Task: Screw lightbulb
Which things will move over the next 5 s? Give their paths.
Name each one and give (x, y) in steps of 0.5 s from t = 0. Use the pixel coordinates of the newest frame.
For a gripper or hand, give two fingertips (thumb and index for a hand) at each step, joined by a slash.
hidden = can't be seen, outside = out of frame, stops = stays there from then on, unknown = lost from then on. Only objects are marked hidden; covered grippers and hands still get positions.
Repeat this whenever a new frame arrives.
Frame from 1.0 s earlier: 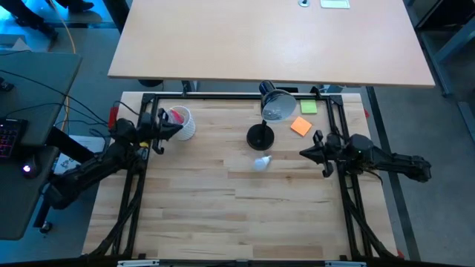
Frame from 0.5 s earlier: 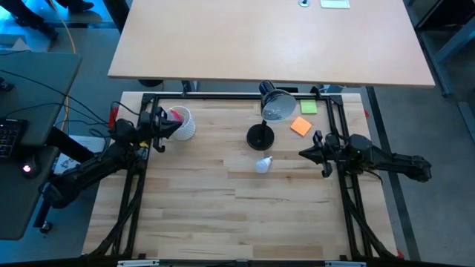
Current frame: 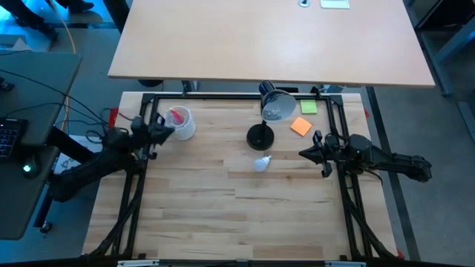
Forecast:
robot's left gripper: (178, 132)/(178, 132) (185, 133)/(185, 133) (186, 139)/(186, 139) (186, 138)/(186, 139) (186, 139)/(186, 139) (186, 139)/(186, 139) (186, 139)/(186, 139) (186, 137)/(186, 137) (187, 139)/(187, 140) (187, 146)/(187, 146) (187, 146)/(187, 146)

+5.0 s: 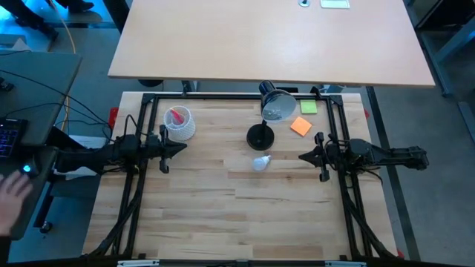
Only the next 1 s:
human hand: (1, 176)/(18, 171) (8, 168)/(21, 161) (15, 161)/(24, 151)

